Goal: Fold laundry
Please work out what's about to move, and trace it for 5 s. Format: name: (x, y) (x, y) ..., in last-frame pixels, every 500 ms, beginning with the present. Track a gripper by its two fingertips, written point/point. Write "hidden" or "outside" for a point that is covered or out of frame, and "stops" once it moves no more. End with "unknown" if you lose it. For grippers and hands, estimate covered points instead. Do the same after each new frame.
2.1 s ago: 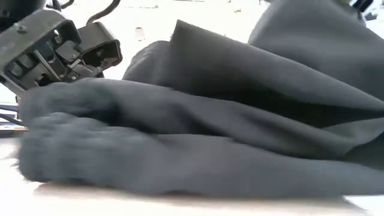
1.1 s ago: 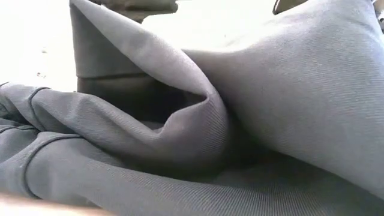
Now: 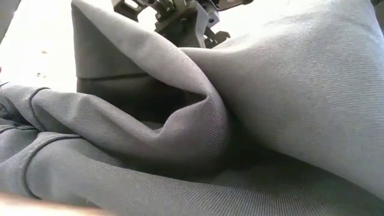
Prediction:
dark gray pants: (210, 123) (209, 123) (204, 123) (192, 122) (177, 120) (175, 122) (177, 124) (177, 125) (177, 123) (172, 124) (145, 118)
robot's left gripper: (224, 98)/(211, 94) (208, 83)/(208, 83) (49, 44)/(49, 44) outside outside outside (179, 85)/(174, 80) (127, 100)/(127, 100) (143, 37)/(143, 37) (167, 110)/(167, 110) (162, 90)/(162, 90)
robot's right gripper: (351, 103)/(348, 103) (326, 89)/(325, 89) (280, 111)/(279, 112) (160, 32)/(160, 33) (56, 20)/(58, 22) outside/(186, 0) (221, 116)/(220, 117) (238, 98)/(237, 99) (173, 29)/(173, 31) (62, 58)/(63, 60) (40, 26)/(41, 28)

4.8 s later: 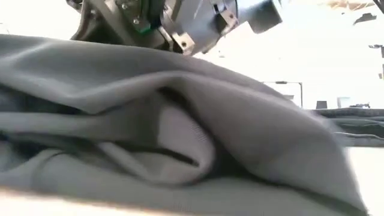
dark gray pants: (162, 127) (120, 105) (117, 110) (121, 119) (125, 127) (162, 137) (207, 147) (206, 146) (205, 146) (204, 145) (204, 136)
robot's left gripper: (169, 112)/(169, 112) (141, 51)/(141, 51) (67, 20)/(67, 20) outside (38, 134)/(38, 134) (100, 185)/(100, 185) (113, 35)/(113, 35) (148, 88)/(136, 93) (153, 107)/(142, 120) (151, 111)/(151, 112) (162, 85)/(162, 85)
robot's right gripper: (5, 98)/(8, 99) outside (159, 43)/(159, 44) (164, 44)/(164, 46) (163, 38)/(163, 40) (195, 136)/(195, 136) (218, 161)/(217, 161) (209, 156)/(209, 156) (205, 156)/(205, 156) (204, 155)/(204, 155) (193, 139)/(193, 139)

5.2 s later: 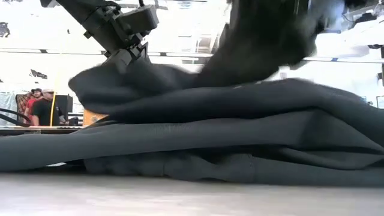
dark gray pants: (204, 131) (177, 132) (153, 129) (151, 129) (151, 129) (151, 129) (145, 125) (122, 128) (108, 132) (110, 133) (112, 134)
robot's left gripper: (160, 82)/(160, 82) (144, 111)/(144, 111) (129, 111)/(129, 111) (109, 83)/(103, 79) (120, 99)/(108, 99) (138, 112)/(129, 116) (97, 82)/(97, 83) (67, 120)/(67, 120) (1, 121)/outside (51, 69)/(17, 63) outside
robot's right gripper: (190, 91)/(190, 92) (169, 110)/(170, 110) (172, 81)/(172, 82) (185, 92)/(185, 93) (184, 92)/(184, 92) (187, 92)/(187, 93) (204, 92)/(204, 93) (146, 70)/(147, 71) (149, 122)/(150, 122) (152, 125)/(152, 125) (181, 150)/(182, 150)

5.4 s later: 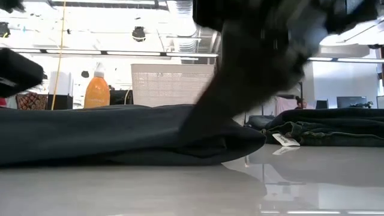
dark gray pants: (114, 135) (114, 135) (114, 135) (113, 135) (105, 134) (90, 131) (121, 132) (152, 134) (183, 135) stops
robot's left gripper: outside (74, 60)/(74, 60) (122, 73)/(122, 73) (123, 77)/(123, 77) (127, 87)/(127, 87) (144, 101)/(144, 101) (132, 117)/(132, 117) (128, 137)/(128, 137) (126, 30)/(126, 30) (84, 54)/(84, 54) (86, 59)/(86, 59)
robot's right gripper: (186, 126)/(186, 127) (251, 113)/(237, 107) (262, 129)/(228, 95) (251, 141)/(220, 100) (189, 160)/(164, 110) (163, 135)/(162, 133) outside/(354, 160) outside (235, 5)/(220, 28) (147, 92)/(150, 98) (127, 108)/(129, 110)

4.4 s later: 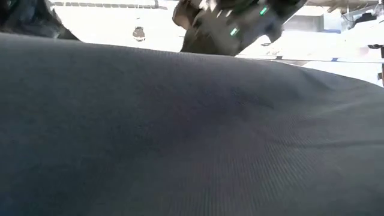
dark gray pants: (183, 135) (183, 135) (174, 143) (172, 142) (171, 141) (171, 141) (171, 141) (171, 141) (169, 130) (162, 127) (151, 143)
robot's left gripper: (89, 48)/(89, 48) (86, 59)/(86, 59) (86, 58)/(86, 58) (86, 58)/(86, 58) (113, 67)/(113, 67) (85, 63)/(78, 64) (85, 82)/(25, 95) (99, 83)/(37, 99) (70, 76)/(65, 77) outside outside
robot's right gripper: (152, 84)/(153, 90) (128, 108)/(131, 112) (133, 54)/(133, 54) (143, 105)/(145, 106) (184, 67)/(186, 75) (216, 63)/(214, 73) (220, 59)/(217, 68) (219, 60)/(217, 68) (219, 60)/(217, 69) (223, 63)/(220, 72) (192, 55)/(195, 66)

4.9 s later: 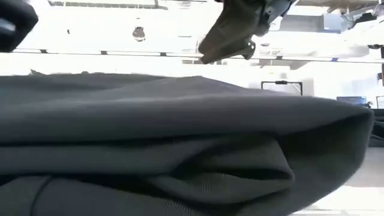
dark gray pants: (168, 147) (84, 128) (83, 123) (67, 119) (67, 123) (65, 127) (65, 127) (65, 127) (65, 127) (68, 129) (68, 131)
robot's left gripper: outside outside outside outside outside (47, 34)/(25, 30) outside outside outside outside outside
robot's right gripper: (198, 50)/(201, 61) (173, 70)/(172, 80) (163, 57)/(164, 65) (146, 45)/(147, 54) (102, 85)/(105, 90) (123, 111)/(124, 114) (155, 123)/(150, 125) (143, 136)/(143, 129) (143, 134)/(143, 131) (165, 154)/(165, 153) (203, 114)/(192, 114)

